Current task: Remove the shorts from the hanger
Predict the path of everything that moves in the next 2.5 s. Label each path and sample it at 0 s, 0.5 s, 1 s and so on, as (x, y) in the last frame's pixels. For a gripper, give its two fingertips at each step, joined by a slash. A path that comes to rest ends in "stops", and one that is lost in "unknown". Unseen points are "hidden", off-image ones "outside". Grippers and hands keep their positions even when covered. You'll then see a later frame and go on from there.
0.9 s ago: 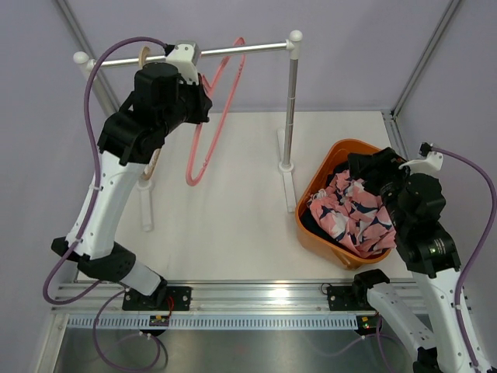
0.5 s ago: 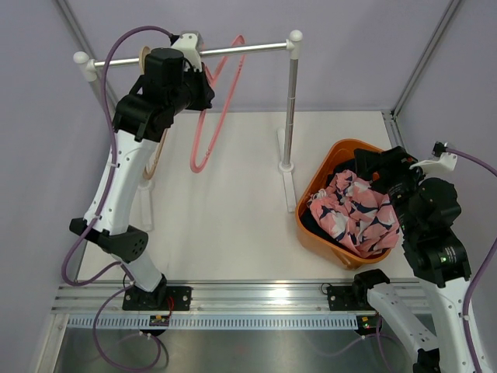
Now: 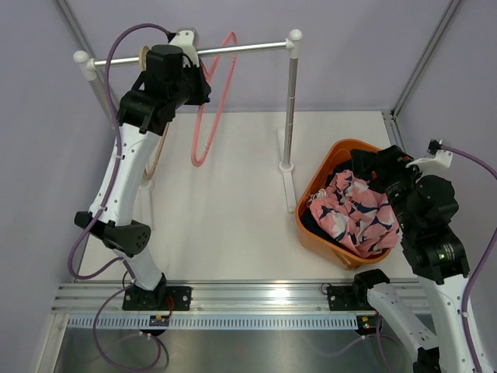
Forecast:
pink plastic hanger: (212, 97) (210, 101) (205, 106) (201, 108) stops
robot's left gripper: (208, 89)/(208, 89) (206, 92)/(208, 92) (203, 91)/(208, 91) (188, 85)/(200, 84) (185, 135)/(205, 141) (173, 177)/(192, 185)
robot's right gripper: (353, 150)/(373, 159) (351, 151)/(370, 161) (349, 152)/(369, 162) (349, 152)/(370, 162) (345, 158)/(368, 166) (340, 166)/(363, 174)

